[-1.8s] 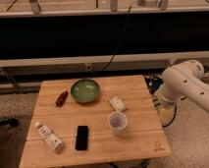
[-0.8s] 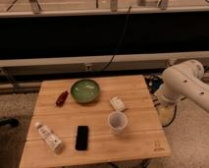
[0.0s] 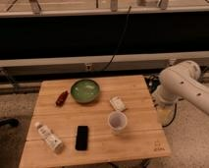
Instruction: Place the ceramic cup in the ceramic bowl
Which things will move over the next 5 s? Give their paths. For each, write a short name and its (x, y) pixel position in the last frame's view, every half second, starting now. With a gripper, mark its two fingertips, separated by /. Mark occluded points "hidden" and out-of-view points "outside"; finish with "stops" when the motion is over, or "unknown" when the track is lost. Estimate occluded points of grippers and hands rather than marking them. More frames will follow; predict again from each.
translucent white cup: (118, 122) (118, 122) (118, 122) (118, 122) (114, 123) (110, 123) (108, 122) (108, 121) (110, 120) (111, 119) (113, 118)
robot's right gripper: (160, 122)/(153, 98) (142, 124)/(135, 101) (127, 132)/(118, 108) (124, 135)/(116, 114) (116, 124)/(114, 118) (111, 119)/(110, 117) (111, 119)/(110, 117) (110, 119)/(109, 118) (109, 117)/(108, 115) (111, 118)/(104, 108) (114, 116)/(102, 100)

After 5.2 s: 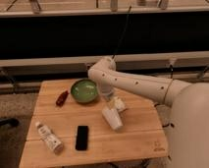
translucent white cup: (112, 118) (112, 118) (111, 118) (110, 118) (109, 118) (108, 112) (107, 99) (105, 96) (102, 95) (99, 94) (96, 93)
robot's right gripper: (114, 114)/(102, 99) (115, 114)/(102, 100) (116, 116)/(104, 103) (114, 115)/(108, 108) (112, 111)/(111, 110) (112, 107)/(111, 106) (112, 101)/(111, 100) (110, 96)/(110, 95) (105, 91)/(104, 90) (100, 91)/(99, 90) (97, 95)/(96, 94)

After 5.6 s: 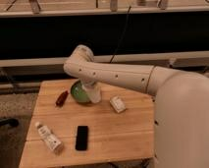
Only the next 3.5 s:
translucent white cup: (92, 93) (88, 79) (86, 76) (87, 79) (87, 83) (86, 83) (88, 85) (89, 87)
robot's right gripper: (96, 92)/(95, 91) (92, 78)/(91, 78) (90, 75)/(89, 74) (90, 80)/(89, 79) (91, 85)/(90, 84) (94, 87)/(86, 78) (97, 90)/(84, 77) (99, 90)/(85, 77)

